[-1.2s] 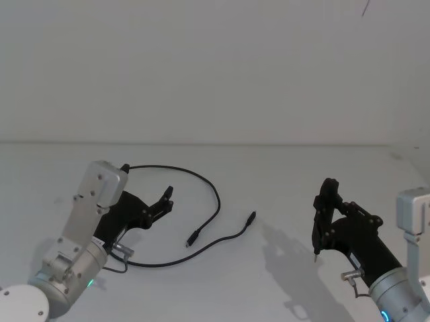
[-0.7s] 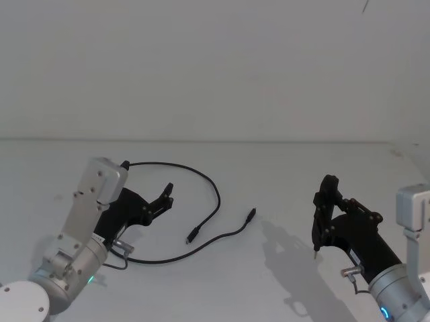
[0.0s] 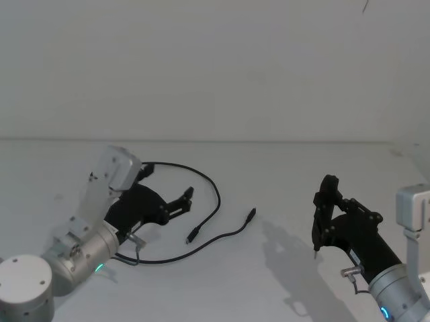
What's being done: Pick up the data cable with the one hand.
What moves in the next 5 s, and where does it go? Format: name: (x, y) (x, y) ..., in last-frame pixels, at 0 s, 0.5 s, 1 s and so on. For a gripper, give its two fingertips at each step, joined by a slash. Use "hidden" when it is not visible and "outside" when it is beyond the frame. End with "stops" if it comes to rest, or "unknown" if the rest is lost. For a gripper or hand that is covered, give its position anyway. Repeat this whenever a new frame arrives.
black screwdriver: (320, 223) (320, 225) (320, 227) (320, 227) (320, 227) (320, 227) (320, 227) (320, 227) (320, 227) (316, 221) (306, 207)
robot's left gripper: (155, 166)/(193, 191) (184, 191)/(215, 218) (200, 220)/(227, 248) (206, 224)/(231, 252) (216, 227)/(240, 257) (217, 233)/(235, 257) (216, 240)/(223, 249) (218, 238)/(220, 240) (222, 234)/(224, 236) (213, 243)/(215, 245) (208, 246)/(209, 248)
robot's right gripper: (319, 196)/(332, 193) (319, 196)/(332, 193) (319, 196)/(332, 193) (319, 196)/(332, 193) (319, 196)/(332, 193) (319, 196)/(332, 193) (319, 196)/(332, 193) (319, 196)/(332, 193) (319, 196)/(332, 193) (319, 196)/(332, 193) (310, 178)/(323, 175)

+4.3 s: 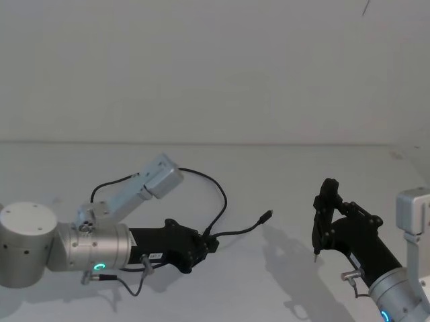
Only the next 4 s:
black screwdriver: (320, 227) (310, 213) (300, 198) (291, 189) (282, 187) (273, 188) (267, 186) stops
robot's left gripper: (218, 241)/(219, 243) (209, 245)/(211, 247) (207, 247)/(208, 249) stops
robot's right gripper: (319, 196)/(332, 193) (316, 188)/(329, 185) (302, 166)/(315, 163) (296, 161)/(309, 159) (287, 159)/(300, 157) (277, 159)/(290, 157) (270, 156)/(282, 154) (268, 152)/(281, 150) (270, 151)/(282, 149)

